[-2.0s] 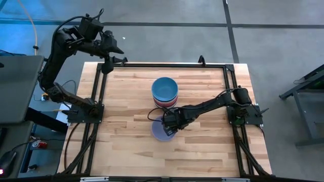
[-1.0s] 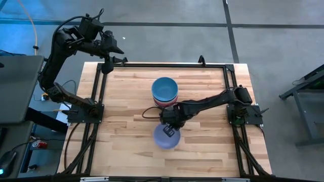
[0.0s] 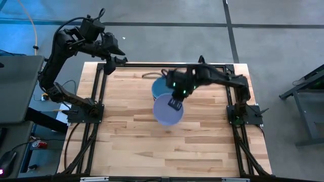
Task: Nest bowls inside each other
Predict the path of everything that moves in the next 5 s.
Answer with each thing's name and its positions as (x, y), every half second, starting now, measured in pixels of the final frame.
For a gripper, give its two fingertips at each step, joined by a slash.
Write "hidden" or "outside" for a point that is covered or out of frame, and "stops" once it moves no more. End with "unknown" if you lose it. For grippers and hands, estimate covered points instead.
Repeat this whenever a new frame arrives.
purple bowl: (168, 110) (173, 83) (171, 79) (167, 81) (165, 84) (165, 88) (166, 90) stops
robot's left gripper: (125, 55)/(125, 62) (128, 56)/(129, 63) (137, 59)/(137, 66) (137, 69)/(133, 76) (119, 77)/(114, 84) (112, 81)/(109, 89) (118, 83)/(115, 91) (117, 85)/(113, 92) stops
robot's right gripper: (174, 98)/(174, 98) (178, 75)/(178, 75) (175, 68)/(175, 68) (171, 71)/(171, 71) (169, 75)/(169, 75) (172, 80)/(172, 80) (172, 82)/(172, 82) (172, 82)/(172, 82) (171, 84)/(172, 83) (171, 80)/(173, 78) (171, 79)/(171, 78)

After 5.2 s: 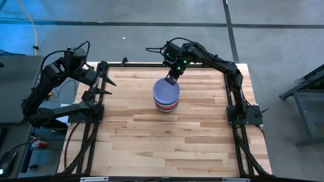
robot's left gripper: (116, 86)/(112, 93) (116, 86)/(112, 94) (116, 83)/(112, 90) (116, 63)/(115, 72) (120, 42)/(124, 48) (138, 59)/(141, 64) (151, 78)/(153, 84) (139, 83)/(140, 90) (121, 82)/(122, 90) (112, 80)/(113, 87) (112, 82)/(113, 89)
robot's right gripper: (170, 79)/(171, 78) (168, 78)/(168, 78) (170, 75)/(170, 73) (197, 67)/(196, 65) (218, 73)/(217, 70) (217, 77)/(216, 74) (219, 82)/(218, 80) (220, 86)/(220, 83) (216, 87)/(216, 85) (222, 88)/(222, 85) (221, 88)/(221, 85)

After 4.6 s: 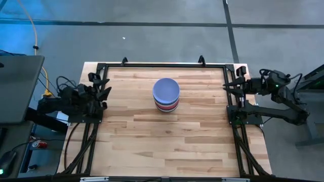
robot's left gripper: (110, 80)/(112, 87) (114, 83)/(116, 90) (123, 92)/(124, 99) (128, 102)/(127, 108) (129, 104)/(128, 110) (128, 110)/(126, 117) stops
robot's right gripper: (222, 88)/(222, 85) (219, 89)/(219, 86) (215, 90)/(215, 88) (215, 90)/(215, 88) (215, 93)/(215, 90) (215, 94)/(214, 91) (214, 97)/(214, 94) (212, 97)/(211, 94) (215, 96)/(215, 94) (211, 101)/(210, 99) (202, 100)/(202, 98)

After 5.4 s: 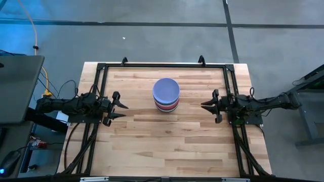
robot's right gripper: (201, 106)/(201, 104) (199, 106)/(199, 105) (200, 111)/(199, 109) (200, 113)/(200, 111) (200, 112)/(200, 110) (200, 111)/(200, 109) (202, 111)/(201, 108) (206, 105)/(206, 102) (204, 101)/(205, 98) (203, 101)/(204, 99) (203, 106)/(203, 104)

